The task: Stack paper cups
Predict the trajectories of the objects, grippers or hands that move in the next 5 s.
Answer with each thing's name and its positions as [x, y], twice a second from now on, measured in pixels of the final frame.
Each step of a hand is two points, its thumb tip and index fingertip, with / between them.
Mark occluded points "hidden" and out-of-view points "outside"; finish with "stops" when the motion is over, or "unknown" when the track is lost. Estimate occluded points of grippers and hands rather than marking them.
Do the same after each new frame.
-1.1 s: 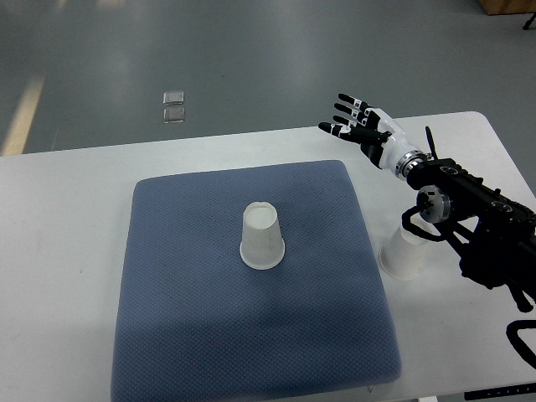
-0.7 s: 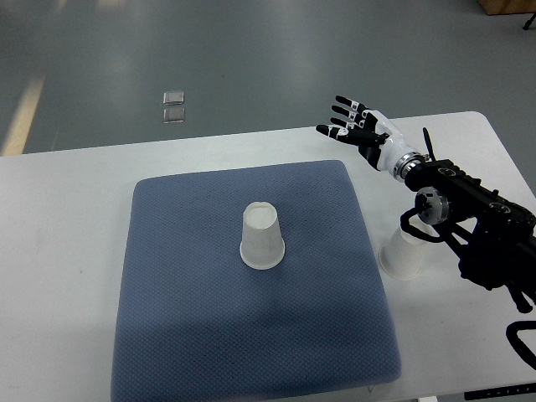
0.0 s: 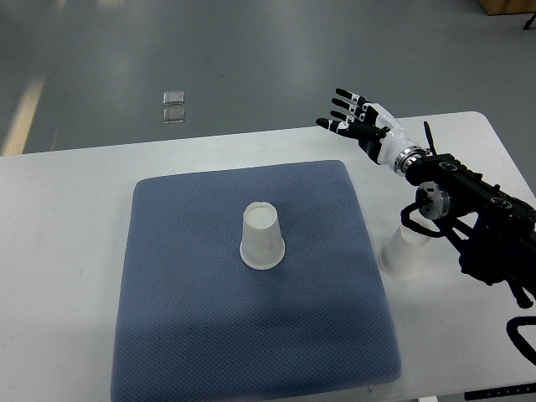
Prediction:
white paper cup: [405, 250] [405, 250] [405, 250] [405, 250] [405, 250] [405, 250] [406, 252] [395, 211] [332, 154] [283, 162] [266, 183]
black and white robot hand: [317, 121]/[337, 90] [322, 124]/[333, 85] [398, 175]/[372, 121] [419, 206]/[382, 154] [421, 228]/[383, 184] [423, 250]/[383, 213] [421, 253]/[391, 229] [409, 211]/[383, 189] [349, 153]/[319, 129] [301, 160]/[267, 137] [282, 179]/[247, 160]

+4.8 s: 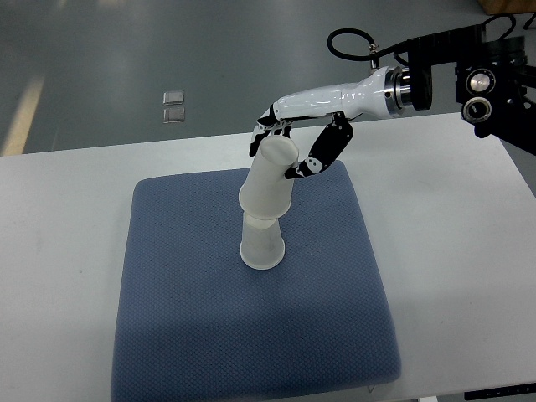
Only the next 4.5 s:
white paper cup: [268, 178] [262, 190] [262, 195] [261, 199] [263, 206] [262, 226] [261, 232] stops
black and white robot hand: [286, 175]/[250, 155] [277, 186]/[243, 167] [276, 191]/[242, 173] [274, 196]/[241, 178] [279, 204]/[240, 183] [292, 211]/[234, 175] [297, 130]/[264, 71] [307, 95]/[301, 38] [323, 106]/[336, 68] [332, 113]/[357, 86]

